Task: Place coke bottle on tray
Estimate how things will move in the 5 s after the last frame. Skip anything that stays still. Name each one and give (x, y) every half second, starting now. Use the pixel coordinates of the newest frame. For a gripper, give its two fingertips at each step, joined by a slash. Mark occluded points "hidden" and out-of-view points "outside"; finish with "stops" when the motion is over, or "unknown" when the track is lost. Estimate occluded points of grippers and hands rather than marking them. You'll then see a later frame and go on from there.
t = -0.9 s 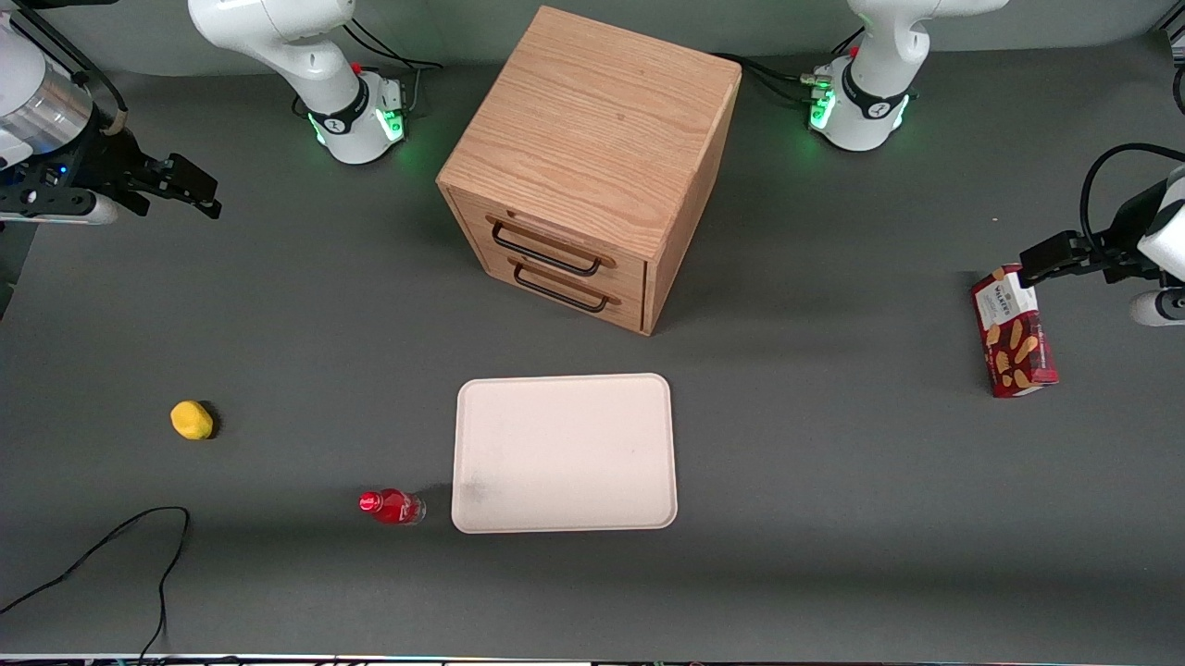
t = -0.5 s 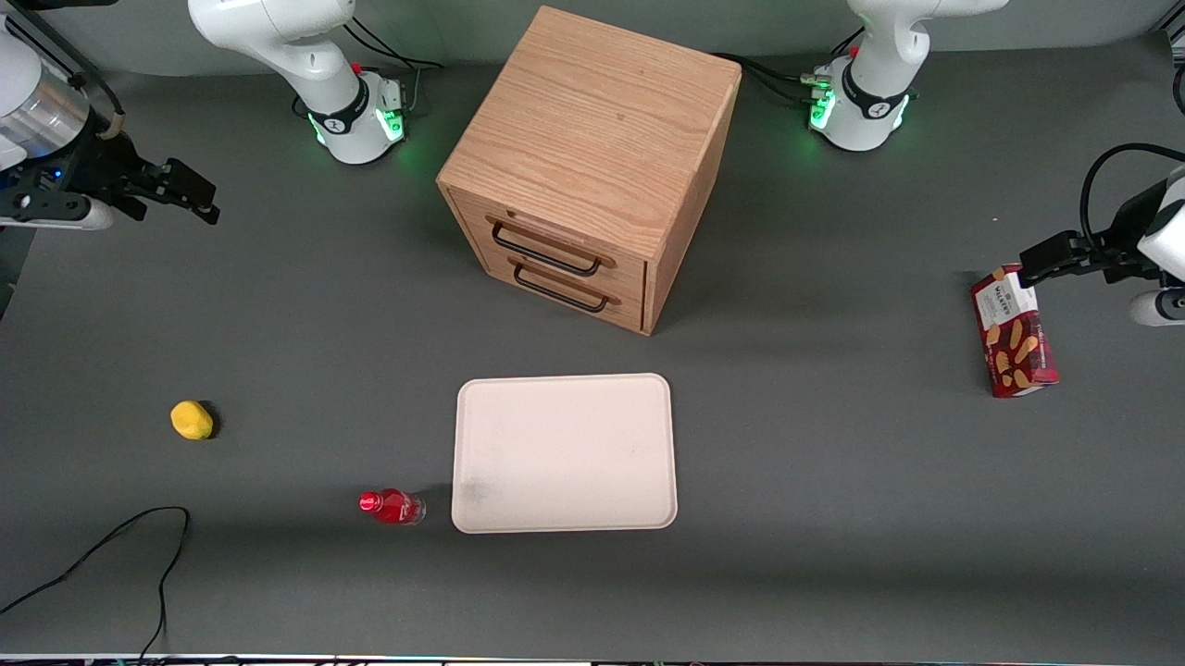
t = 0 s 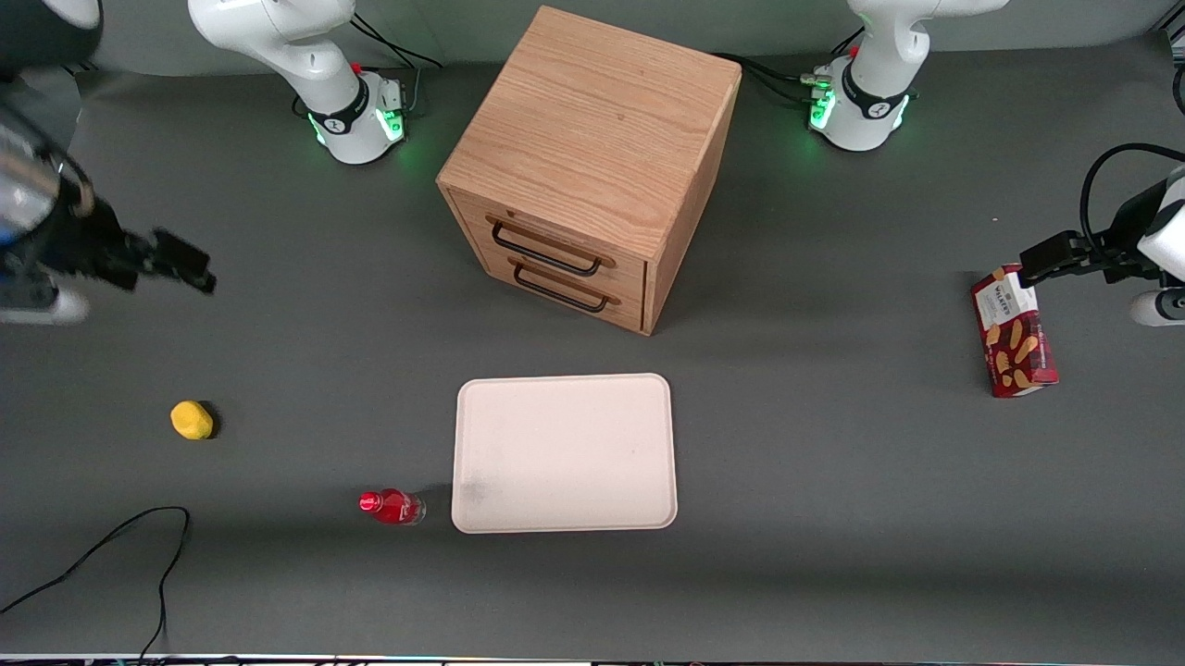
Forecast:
red coke bottle: (392, 507) (392, 507) (392, 507) (392, 507) (392, 507) (392, 507) (388, 505) (365, 481) (366, 443) (430, 472) (464, 492)
gripper: (142, 288)/(213, 291) (238, 417)/(307, 416) (298, 484)/(359, 484) (337, 503)/(394, 501) (345, 504)/(398, 503) (360, 503)/(395, 502) (368, 503)/(389, 502) (338, 484)/(361, 481) (333, 432)/(359, 427) (407, 460)/(431, 454) (443, 487)/(464, 482)

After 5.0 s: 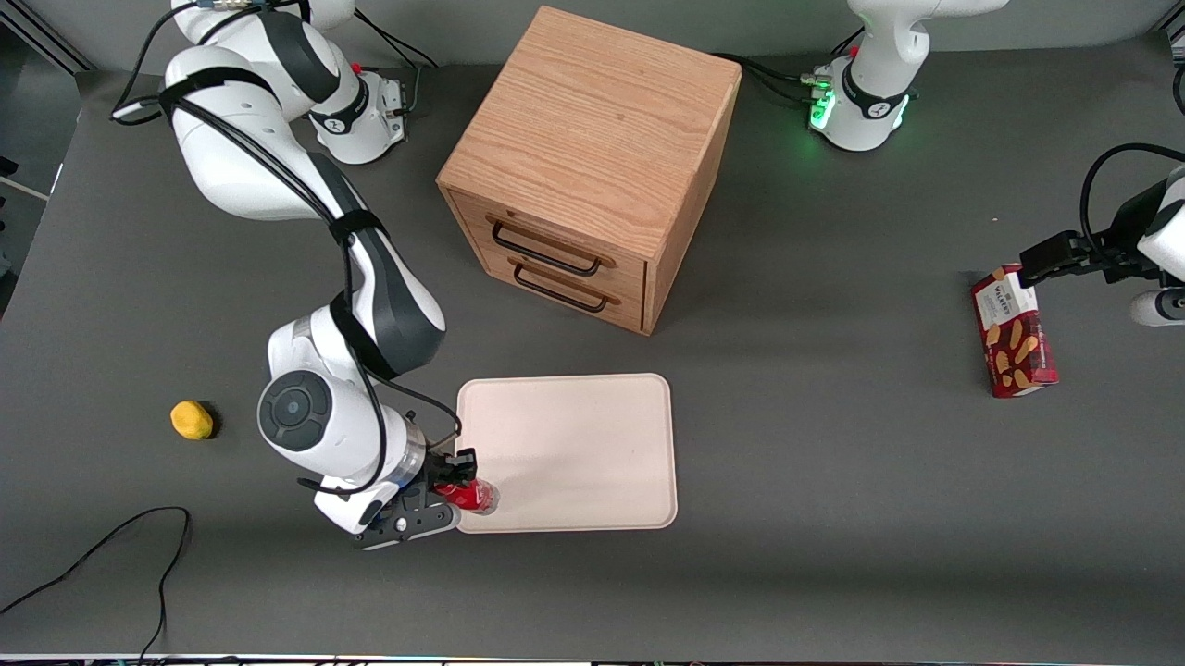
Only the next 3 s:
gripper: (443, 488)/(465, 482) (448, 490)/(469, 485) (439, 495)/(482, 485) (422, 496)/(480, 482) (341, 412)/(406, 400) (205, 274)/(267, 274) (169, 232)/(233, 234)

